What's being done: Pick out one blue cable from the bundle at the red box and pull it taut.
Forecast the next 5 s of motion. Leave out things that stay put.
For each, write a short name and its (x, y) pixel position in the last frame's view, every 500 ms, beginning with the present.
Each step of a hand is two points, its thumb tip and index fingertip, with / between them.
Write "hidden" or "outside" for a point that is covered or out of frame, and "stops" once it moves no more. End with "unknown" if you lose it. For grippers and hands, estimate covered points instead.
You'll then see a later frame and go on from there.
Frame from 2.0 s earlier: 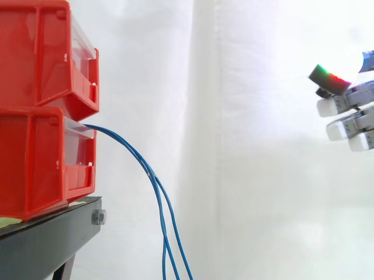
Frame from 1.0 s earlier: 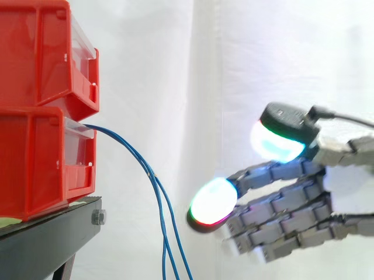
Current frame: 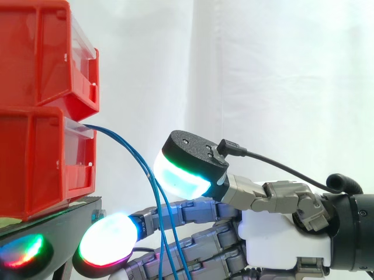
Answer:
blue cable: (158, 183) (158, 183) (158, 183) (158, 183) (158, 183) (161, 181) (174, 174) (178, 171) (180, 169) (183, 166) (190, 160)
blue cable: (153, 183) (153, 183) (153, 183) (153, 183) (153, 182) (157, 180) (170, 173) (174, 170) (177, 167) (182, 164) (188, 158)
blue cable: (153, 180) (153, 180) (153, 180) (153, 180) (153, 180) (157, 178) (168, 171) (173, 168) (175, 165) (178, 162) (185, 156)
robot hand: (162, 172)/(95, 243) (165, 182)/(105, 251) (170, 181)/(114, 246) (169, 170)/(119, 226) (168, 158)/(122, 208) (170, 149)/(130, 196) (171, 146)/(141, 181) (175, 139)/(147, 176) (181, 144)/(154, 176) (186, 159)/(163, 173) (192, 146)/(168, 166)

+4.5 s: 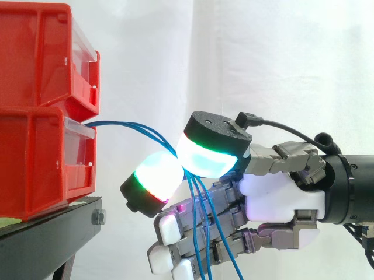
blue cable: (183, 166) (190, 160) (197, 154) (200, 154) (202, 153) (205, 147) (206, 148) (207, 147) (208, 147) (208, 146) (205, 145)
blue cable: (182, 164) (188, 158) (193, 152) (195, 151) (197, 150) (200, 145) (201, 145) (202, 145) (204, 146) (204, 145) (200, 141)
blue cable: (178, 162) (185, 156) (192, 150) (193, 149) (194, 148) (196, 140) (195, 143) (187, 147) (179, 151) (169, 156) (154, 166)
robot hand: (186, 159)/(163, 173) (192, 146)/(168, 166) (198, 134)/(173, 159) (197, 135)/(177, 157) (196, 138)/(180, 155) (201, 131)/(181, 151) (190, 121)/(183, 154) (189, 118)/(182, 153) (188, 116)/(182, 152) (187, 114)/(181, 151) (187, 121)/(182, 149)

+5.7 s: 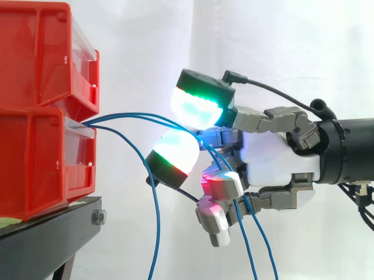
blue cable: (202, 141) (205, 144) (201, 145) (202, 142) (204, 140) (198, 144) (199, 144) (198, 145) (198, 148) (202, 147) (204, 145)
blue cable: (197, 138) (198, 139) (196, 142) (176, 160) (157, 178) (162, 177) (160, 179) stops
robot hand: (179, 112)/(179, 146) (182, 123)/(180, 146) (187, 128)/(179, 149) (197, 142)/(180, 146) (207, 155)/(181, 143) (182, 105)/(168, 149) (181, 124)/(171, 146) (179, 111)/(170, 149) (185, 128)/(176, 153) (187, 126)/(179, 152) (187, 121)/(180, 150)

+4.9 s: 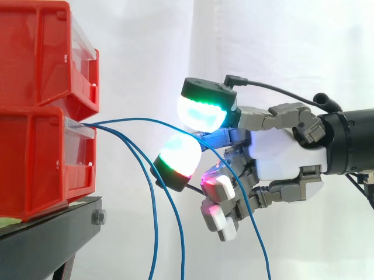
blue cable: (206, 145) (199, 148) (197, 148) (195, 150) stops
robot hand: (187, 118)/(181, 150) (185, 132)/(176, 150) (181, 121)/(174, 153) (181, 135)/(172, 154) (181, 136)/(173, 154) (182, 137)/(173, 155) (185, 139)/(172, 156) (185, 136)/(171, 157) (187, 129)/(172, 156) (189, 140)/(174, 155) (189, 141)/(174, 155)

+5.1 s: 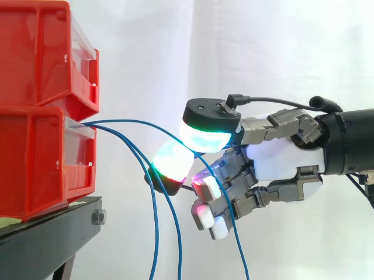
blue cable: (192, 151) (196, 152) (198, 151) (203, 152) (206, 151) (214, 150) (222, 150) (227, 152) (231, 154) (235, 153) (238, 153)
blue cable: (159, 180) (159, 180) (159, 180) (159, 180) (159, 180) (154, 180) (149, 180) (147, 180) (149, 180) (152, 180) (156, 180)
blue cable: (148, 176) (148, 176) (148, 176) (148, 176) (148, 176) (145, 177) (141, 178) stops
robot hand: (189, 141)/(174, 155) (189, 140)/(174, 155) (188, 130)/(174, 155) (188, 138)/(178, 155) (188, 135)/(178, 152) (205, 139)/(196, 156) (222, 143)/(214, 159) (229, 145)/(221, 161) (229, 146)/(221, 162) (231, 145)/(223, 160) (233, 144)/(226, 159)

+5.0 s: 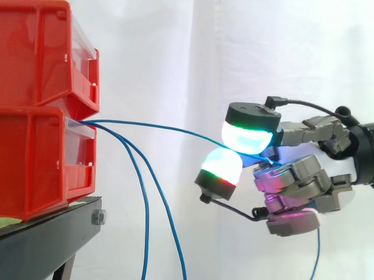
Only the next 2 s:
blue cable: (238, 153) (247, 158) (244, 150) (242, 146) (242, 146)
blue cable: (156, 180) (157, 171) (158, 175) stops
blue cable: (141, 178) (134, 175) (139, 177) stops
robot hand: (233, 144)/(226, 159) (245, 150)/(240, 167) (239, 141)/(233, 157) (237, 136)/(231, 153) (237, 136)/(231, 153)

